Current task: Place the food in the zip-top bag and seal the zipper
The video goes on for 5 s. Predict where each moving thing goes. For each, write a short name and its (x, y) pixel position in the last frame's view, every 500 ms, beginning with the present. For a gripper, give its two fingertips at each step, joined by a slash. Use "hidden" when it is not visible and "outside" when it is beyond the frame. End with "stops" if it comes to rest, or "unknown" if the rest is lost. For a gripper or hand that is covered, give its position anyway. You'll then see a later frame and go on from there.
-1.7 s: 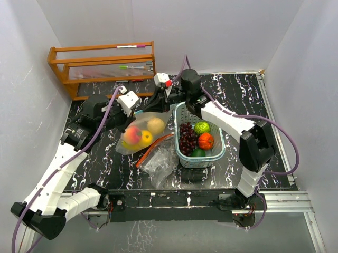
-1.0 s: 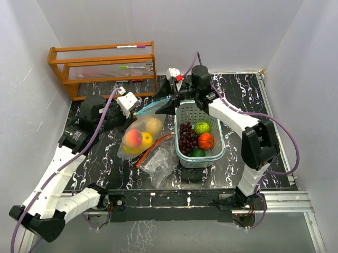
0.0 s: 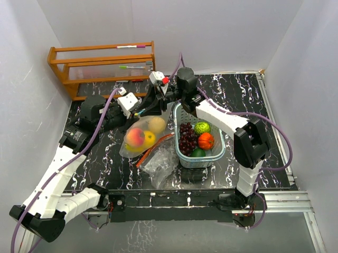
blue-zipper bag of fruit: (145, 130) (146, 129) (147, 129) (148, 128) (146, 129) (147, 129) (147, 129) (147, 129) (143, 131) (134, 134) (133, 132)
robot's left gripper: (139, 117)/(139, 118) (137, 117)/(138, 118) (134, 115)/(137, 118) (136, 115)/(137, 115) (136, 115)/(137, 115) (138, 116)/(138, 116) (138, 116)/(138, 117) (138, 116)/(138, 117) (136, 115)/(136, 115) (136, 113)/(137, 113) (131, 108)/(132, 109)
robot's right gripper: (140, 114)/(138, 109) (139, 113)/(139, 112) (141, 112)/(140, 110) (141, 112)/(141, 111) (144, 114)/(140, 104) (139, 111)/(136, 102) (137, 112)/(134, 106) (137, 112)/(135, 109) (138, 111)/(137, 110) (146, 110)/(146, 108) (148, 110)/(148, 109)

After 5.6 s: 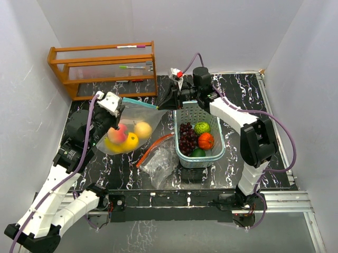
blue-zipper bag of fruit: (130, 125) (129, 122) (124, 120) stops
clear orange-zipper bag: (160, 160) (160, 160) (160, 160) (160, 160) (160, 160) (159, 160) (159, 162) (161, 154) (164, 138) (165, 135) (164, 134)
robot's left gripper: (122, 104)/(123, 104) (119, 103)/(119, 103) (115, 99)/(116, 99) (99, 92)/(118, 94) (90, 94)/(112, 94) (90, 90)/(114, 92) (94, 96)/(118, 100) (100, 101)/(123, 107) (125, 108)/(139, 116) (136, 112)/(147, 117) (141, 117)/(149, 120)
robot's right gripper: (158, 107)/(158, 106) (164, 110)/(164, 109) (167, 113)/(171, 104) (154, 120)/(161, 105) (143, 138)/(156, 128) (146, 154)/(162, 149) (149, 150)/(156, 149) (145, 148)/(147, 148) (152, 125)/(154, 125) (150, 128)/(151, 128) (151, 125)/(152, 124)

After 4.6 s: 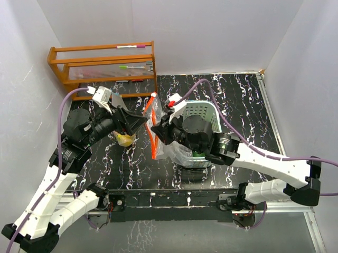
clear orange-zipper bag: (165, 135) (163, 134) (162, 133) (157, 131) (136, 124) (138, 123) (140, 123) (142, 123) (142, 124) (146, 126) (149, 129)
bunch of dark red grapes: (187, 136) (187, 136) (187, 136) (187, 136) (187, 136) (187, 136) (187, 136) (187, 137) (187, 132) (185, 113) (188, 122)
bunch of dark red grapes: hidden hidden hidden (187, 144) (187, 144) (187, 144) (187, 144) (187, 144) (188, 142) (190, 130) (192, 134)
robot's left gripper: (137, 113)/(147, 117) (143, 117)/(150, 119) (146, 117)/(146, 118) (128, 113)/(128, 113) (123, 111)/(124, 112) (127, 111)/(128, 111) (130, 111)/(130, 111) (131, 111)/(132, 111) (131, 111)/(132, 111) (138, 114)/(139, 114) (142, 115)/(143, 115)
robot's right gripper: (151, 127)/(152, 126) (149, 127)/(150, 126) (152, 126)/(153, 125) (181, 119)/(183, 119) (163, 123)/(184, 116) (192, 120)/(212, 121) (189, 131)/(204, 130) (183, 135)/(192, 134) (189, 128)/(192, 127) (187, 111)/(190, 110) (193, 125)/(204, 124)

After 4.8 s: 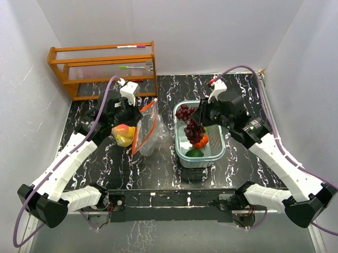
clear orange-zipper bag: (149, 129) (149, 129) (149, 129) (148, 130) (148, 130) (149, 131) (153, 134) (155, 135) (156, 136) (151, 133) (150, 133)
bunch of dark red grapes: (188, 115) (187, 135) (187, 135) (187, 134) (186, 121) (178, 123) (166, 110) (156, 112) (156, 120) (153, 131) (152, 135)
bunch of dark red grapes: (194, 131) (188, 142) (188, 142) (189, 141) (195, 132) (195, 133) (195, 133) (195, 133) (195, 133) hidden hidden
ribbed red-orange tomato: (200, 141) (205, 142) (205, 144) (204, 145) (205, 147) (205, 148) (205, 148) (205, 148) (205, 148) hidden hidden
robot's left gripper: (142, 115)/(142, 115) (142, 116)/(143, 116) (143, 117)/(143, 117) (143, 117)/(144, 117) (143, 117)/(144, 118) (145, 118)/(145, 118) (150, 119)/(150, 119) (154, 119)/(154, 119) (154, 123)/(155, 123) (153, 120)/(153, 120) (154, 119)/(154, 120)
robot's right gripper: (192, 115)/(195, 115) (194, 130)/(208, 130) (185, 139)/(197, 138) (185, 139)/(190, 139) (187, 120)/(190, 119) (177, 115)/(179, 114) (167, 97)/(168, 96) (155, 103)/(155, 102) (159, 112)/(160, 111) (154, 128)/(156, 127) (152, 128)/(164, 124)

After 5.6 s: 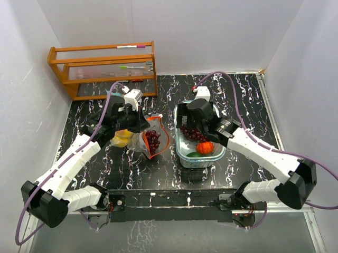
blue-zipper bag of fruit: (120, 121) (120, 121) (120, 121) (120, 121) (120, 121) (119, 122) (105, 130) (96, 134) (94, 131) stops
clear orange-zipper bag: (149, 137) (149, 137) (150, 136) (151, 135) (151, 132) (152, 125) (146, 122) (143, 124) (148, 136) (150, 145) (142, 143)
bunch of dark red grapes: (152, 140) (152, 140) (152, 140) (153, 139) (154, 138) (155, 135) (151, 127) (149, 127) (152, 140) (153, 150) (150, 147)
bunch of dark red grapes: (195, 133) (195, 134) (192, 131) (183, 113) (167, 121) (160, 121) (157, 120) (155, 124) (158, 139) (158, 151) (154, 145)
robot's left gripper: (149, 125)/(150, 125) (150, 125)/(150, 125) (149, 125)/(150, 125) (150, 122)/(150, 122) (152, 121)/(153, 121) (153, 114)/(153, 114) (154, 111)/(154, 111) (157, 126)/(157, 126) (156, 146)/(156, 146) (150, 143)/(150, 143) (143, 130)/(143, 129)
robot's right gripper: (177, 119)/(197, 118) (182, 133)/(199, 132) (190, 134)/(193, 134) (184, 113)/(187, 112) (168, 127)/(169, 126) (158, 129)/(160, 128) (146, 120)/(149, 119) (157, 118)/(160, 117) (150, 136)/(155, 135) (146, 138)/(163, 133) (155, 147)/(166, 143)

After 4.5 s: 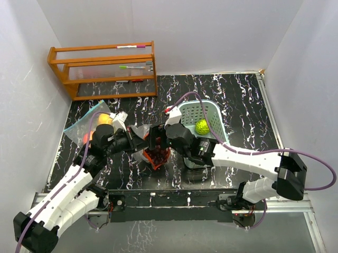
clear orange-zipper bag: (149, 145) (142, 142) (135, 140) (134, 139) (132, 139) (128, 140) (134, 142) (149, 146) (143, 148) stops
bunch of dark red grapes: (153, 151) (150, 147) (147, 143) (145, 142) (142, 142) (138, 145) (142, 151) (152, 162) (141, 163) (137, 164) (137, 164)
bunch of dark red grapes: (157, 151) (154, 145) (151, 138) (150, 137) (149, 136) (148, 136) (147, 140) (147, 146) (139, 149) (135, 151) (136, 151)
robot's left gripper: (149, 143)/(150, 143) (143, 129)/(143, 129) (141, 123)/(142, 123) (141, 123)/(142, 123) (141, 122)/(142, 122) (142, 122)/(142, 121) (140, 127)/(140, 127) (128, 131)/(128, 131) (132, 133)/(133, 133) (134, 132)/(135, 132) (134, 132)/(135, 132)
robot's right gripper: (145, 138)/(163, 133) (156, 147)/(166, 143) (162, 142)/(170, 139) (160, 133)/(169, 130) (158, 130)/(167, 127) (152, 131)/(154, 130) (159, 128)/(160, 127) (165, 126)/(166, 126) (179, 120)/(198, 118) (191, 130)/(209, 130) (199, 133)/(205, 133)

